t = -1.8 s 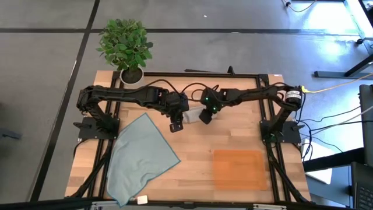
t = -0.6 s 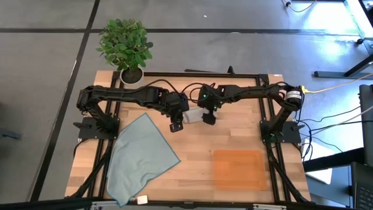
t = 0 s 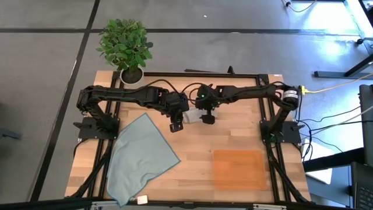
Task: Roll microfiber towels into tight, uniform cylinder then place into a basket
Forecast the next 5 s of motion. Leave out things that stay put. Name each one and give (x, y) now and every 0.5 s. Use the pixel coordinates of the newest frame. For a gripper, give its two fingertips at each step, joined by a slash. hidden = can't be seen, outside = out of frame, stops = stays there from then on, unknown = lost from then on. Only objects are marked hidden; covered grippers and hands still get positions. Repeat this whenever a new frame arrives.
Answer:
rolled gray towel: (198, 115) (197, 115) (197, 115) (197, 115) (197, 115) (197, 115) (204, 111) (217, 118) (233, 134) (237, 155) (238, 172)
robot's right gripper: (200, 118)/(199, 105) (199, 121)/(198, 108) (197, 121)/(196, 108) (198, 121)/(197, 109) (198, 121)/(197, 110) (198, 118)/(197, 113) (201, 114)/(201, 110) (218, 115)/(219, 111) (232, 137)/(232, 133) (240, 161)/(241, 157) (237, 175)/(237, 171)

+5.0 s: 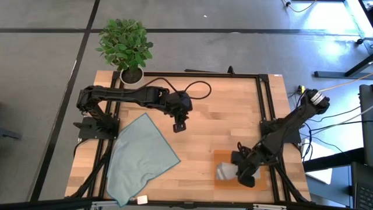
rolled gray towel: (238, 172) (236, 178) (237, 180) (239, 182) stops
robot's left gripper: (188, 115)/(189, 118) (189, 124)/(189, 127) (188, 124)/(188, 128) (188, 124)/(188, 128) (188, 124)/(188, 128) (187, 124)/(187, 128) (170, 127)/(169, 131) (154, 132)/(155, 136) (150, 139)/(152, 142) (148, 142)/(150, 145) (148, 141)/(150, 144)
robot's right gripper: (237, 175)/(237, 171) (235, 181)/(235, 177) (237, 185)/(237, 181) (238, 188)/(238, 180) (239, 191)/(239, 182) (240, 184)/(241, 176) (225, 160)/(226, 152) (200, 142)/(199, 134) (187, 151)/(183, 142) (178, 163)/(173, 154) (177, 163)/(172, 155)

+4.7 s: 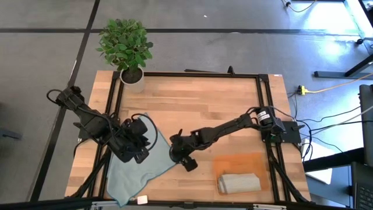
light blue towel: (139, 159) (139, 159) (139, 158) (144, 155) (154, 148) (162, 141) (173, 131) (181, 123) stops
robot's left gripper: (148, 141)/(150, 144) (148, 141)/(150, 144) (148, 141)/(150, 144) (148, 141)/(150, 144) (151, 147)/(153, 150) (154, 166)/(156, 169) (150, 174)/(152, 177) (144, 173)/(146, 176) (142, 171)/(145, 174) (141, 169)/(143, 172) (139, 168)/(141, 170)
robot's right gripper: (176, 163)/(171, 154) (178, 162)/(173, 154) (178, 159)/(176, 155) (182, 147)/(182, 147) (189, 128)/(189, 128) (187, 123)/(187, 123) (192, 113)/(192, 113) (204, 98)/(204, 97) (205, 97)/(206, 91) (200, 123)/(200, 117) (203, 149)/(201, 143)

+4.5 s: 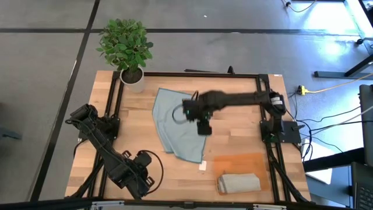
light blue towel: (182, 123) (182, 123) (182, 123) (182, 123) (182, 123) (182, 122) (181, 120) (180, 116) stops
robot's left gripper: (141, 169)/(143, 172) (139, 168)/(141, 170) (137, 161)/(139, 164) (137, 160)/(139, 164) (140, 159)/(142, 162) (153, 158)/(155, 161) (157, 155)/(159, 158) (160, 153)/(162, 156) (169, 146)/(171, 149) (172, 142)/(174, 145) (170, 139)/(172, 142)
robot's right gripper: (200, 123)/(200, 117) (203, 149)/(201, 143) (196, 164)/(193, 157) (195, 164)/(195, 157) (196, 159)/(196, 155) (192, 156)/(192, 155) (191, 149)/(191, 148) (182, 127)/(182, 127) (182, 125)/(182, 124) stops

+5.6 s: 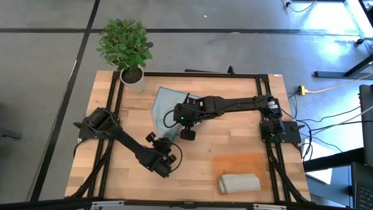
light blue towel: (178, 113) (178, 110) (179, 108) (181, 106) (186, 101) (200, 95) (204, 94) (206, 96) (202, 97) (200, 98) (199, 98)
robot's left gripper: (168, 140)/(170, 142) (164, 135)/(165, 136) (155, 133)/(155, 133) (153, 125)/(153, 125) (156, 97)/(156, 97) (160, 80)/(160, 80) (168, 91)/(170, 93) (175, 104)/(177, 107) (175, 113)/(176, 116) (187, 121)/(187, 124) (189, 120)/(190, 123)
robot's right gripper: (181, 121)/(181, 121) (181, 121)/(181, 121) (190, 116)/(190, 116) (196, 111)/(196, 110) (206, 88)/(206, 88) (215, 71)/(215, 71) (215, 71)/(215, 71) (215, 75)/(215, 75) (211, 83)/(211, 83) (201, 82)/(201, 82) (201, 83)/(201, 83)

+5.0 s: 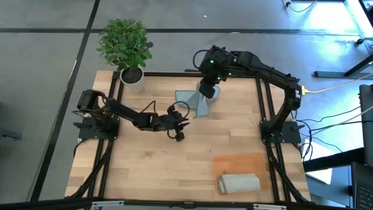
light blue towel: (199, 98) (199, 98) (199, 98) (199, 98) (199, 98) (199, 98) (195, 98) (188, 88) (184, 71) (191, 71) (187, 91)
robot's left gripper: (189, 120)/(190, 123) (193, 118)/(194, 120) (195, 114)/(196, 117) (196, 115)/(196, 117) (199, 115)/(200, 117) (199, 115)/(199, 115) (179, 102)/(179, 102) (156, 72)/(156, 72) (155, 51)/(155, 51) (162, 43)/(162, 43) (156, 80)/(156, 80)
robot's right gripper: (201, 83)/(201, 83) (201, 83)/(201, 82) (201, 83)/(201, 82) (201, 82)/(201, 82) (201, 82)/(201, 82) (202, 84)/(202, 83) (210, 85)/(210, 84) (219, 76)/(219, 76) (221, 54)/(222, 54) (224, 44)/(224, 44) (219, 77)/(219, 77)

